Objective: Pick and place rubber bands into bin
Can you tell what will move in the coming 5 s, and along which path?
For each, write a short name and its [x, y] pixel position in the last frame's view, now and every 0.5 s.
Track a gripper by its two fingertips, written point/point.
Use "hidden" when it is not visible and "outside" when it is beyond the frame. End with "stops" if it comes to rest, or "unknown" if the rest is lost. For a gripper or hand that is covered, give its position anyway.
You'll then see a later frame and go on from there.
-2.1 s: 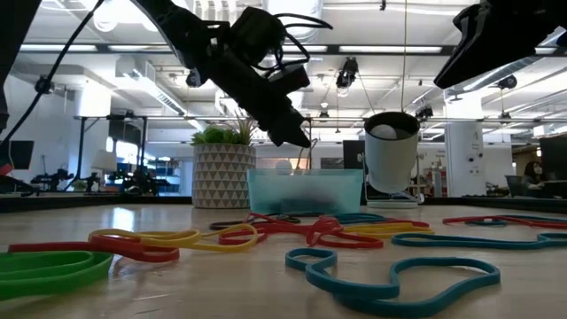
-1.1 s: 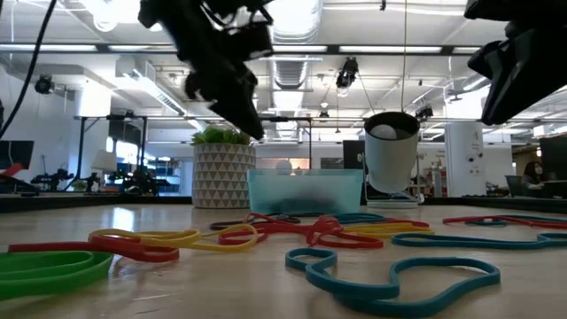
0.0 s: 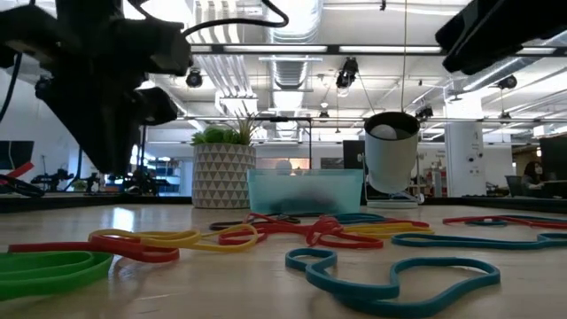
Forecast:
yellow rubber band: [386, 230] [386, 230] [386, 230] [387, 231] [382, 219] [347, 149] [310, 82] [304, 138] [293, 168] hidden hidden
robot's left gripper: [121, 172]/[112, 171] [119, 178]/[110, 177] [119, 179]/[110, 178] [123, 178]/[114, 177] [124, 178]/[115, 177] [131, 176]/[123, 175] [132, 176]/[124, 175] [138, 173]/[130, 172] [140, 172]/[132, 171] [114, 171]/[103, 168] outside
robot's right gripper: [458, 64]/[447, 71] [412, 182]/[400, 179] [400, 219]/[390, 215] [396, 237]/[389, 234] [390, 227]/[390, 227] [342, 91]/[342, 91] [313, 50]/[313, 50] [301, 110]/[301, 110] [299, 151]/[299, 151] [298, 137]/[299, 139] [310, 99]/[302, 107]

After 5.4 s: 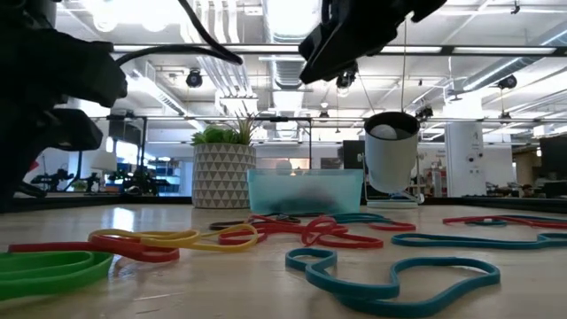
yellow rubber band: hidden hidden hidden [37, 195] [121, 184] [220, 144] [276, 138] [288, 135] [291, 144] [293, 154] [295, 160]
robot's left gripper: outside outside outside [64, 187]/[64, 187] [166, 121]/[166, 121] [229, 83]/[229, 83] [276, 85]/[276, 85] [286, 89]/[286, 89] [289, 104]/[289, 104] [292, 110]/[292, 110] [293, 127]/[293, 127]
robot's right gripper: [316, 70]/[305, 79] [320, 60]/[310, 69] [330, 72]/[321, 78] [338, 32]/[330, 37] [353, 41]/[350, 42] [372, 72]/[372, 70] [399, 96]/[399, 94] [405, 105]/[405, 103] [410, 112]/[409, 109] stops

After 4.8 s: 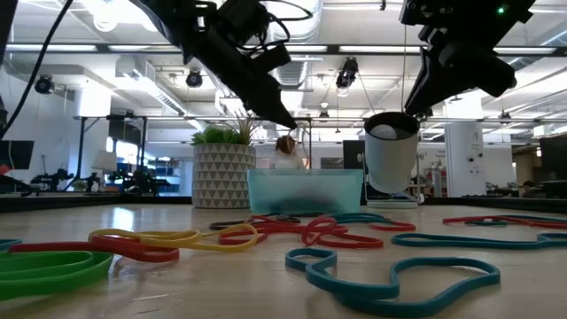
red rubber band: [507, 222] [507, 222] [507, 222] [507, 222] [507, 222] [507, 222] [498, 200] [421, 117] [352, 100] [319, 145] hidden
robot's left gripper: [293, 125]/[293, 125] [289, 131]/[289, 131] [276, 147]/[277, 149] [237, 142]/[237, 142] [204, 148]/[201, 148] [196, 155]/[193, 155] [193, 156]/[190, 156] [190, 156]/[187, 155] [165, 168]/[160, 168] [123, 197]/[115, 198] [148, 184]/[142, 183]
robot's right gripper: [408, 112]/[407, 109] [425, 135]/[424, 132] [451, 159]/[449, 157] [485, 208]/[480, 205] [492, 216]/[487, 213] [489, 223]/[487, 221] [473, 196]/[473, 196] [403, 88]/[403, 88] [348, 74]/[348, 74] [315, 128]/[315, 128] [304, 145]/[308, 143]

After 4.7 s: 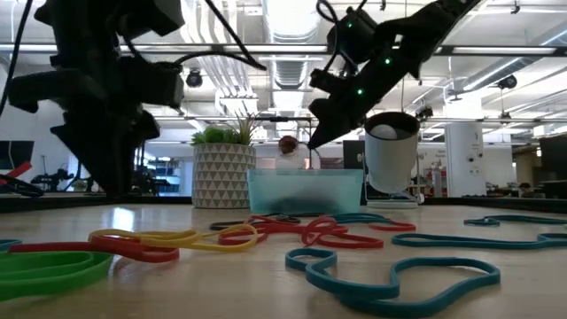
teal rubber band: [5, 245] [5, 245] [5, 245] [5, 245] [5, 245] [4, 245] [3, 246] [62, 223] [146, 185] [250, 121] [277, 117]
robot's left gripper: [127, 193]/[119, 193] [128, 186]/[118, 182] [59, 168]/[33, 157] [52, 190]/[26, 185] [30, 253]/outside outside outside [103, 234]/[103, 234] [189, 128]/[189, 128] [241, 65]/[241, 65] [282, 74]/[282, 74]
robot's right gripper: [309, 147]/[310, 147] [306, 137]/[311, 135] [310, 131]/[311, 131] [311, 91]/[308, 94] [343, 12]/[335, 21] outside/[357, 2] outside/[357, 3] outside/[357, 4] outside/[359, 8] stops

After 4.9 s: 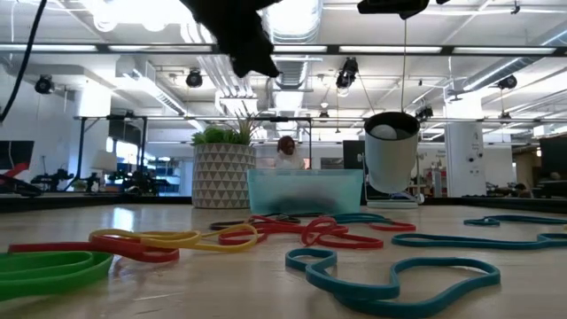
teal rubber band: [356, 218] [356, 218] [356, 218] [356, 218] [356, 218] [356, 218] [359, 217] [362, 216] [360, 200] [361, 154] [405, 185]
red rubber band: [384, 225] [384, 225] [384, 225] [384, 225] [384, 225] [384, 225] [384, 224] [384, 224] [384, 216] [385, 193] [400, 212]
robot's left gripper: [275, 72]/[275, 72] [289, 96]/[289, 96] [294, 109]/[296, 111] [272, 125]/[273, 127] [202, 152]/[193, 148] [194, 173]/[182, 168] [187, 176]/[174, 170] stops
robot's right gripper: [368, 2]/[359, 10] [371, 11]/[362, 18] [372, 14]/[363, 21] [432, 108]/[424, 111] [448, 140]/[443, 143] [401, 129]/[393, 131] [365, 188]/[359, 185] [358, 221]/[355, 218] [357, 198]/[357, 198] [348, 120]/[348, 120] [405, 177]/[405, 177]

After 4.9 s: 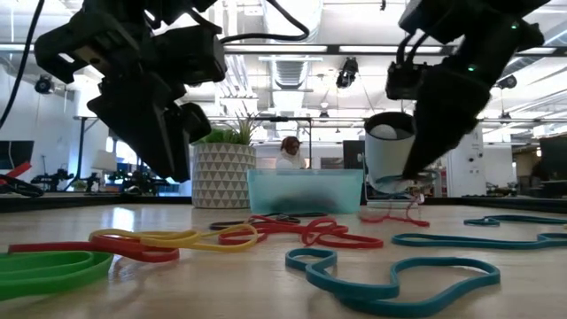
teal rubber band: [406, 184] [408, 192] [421, 214] [420, 215] [417, 208] [413, 196] [426, 217] [425, 216] [414, 199] [364, 120] [344, 131]
robot's right gripper: [405, 177]/[405, 178] [409, 188]/[409, 188] [421, 220]/[421, 220] [418, 220]/[418, 217] [412, 206]/[412, 206] [413, 191]/[413, 191] [444, 219]/[444, 217] [449, 223]/[448, 222] [424, 196]/[424, 196] [356, 100]/[356, 100] [330, 63]/[330, 63]

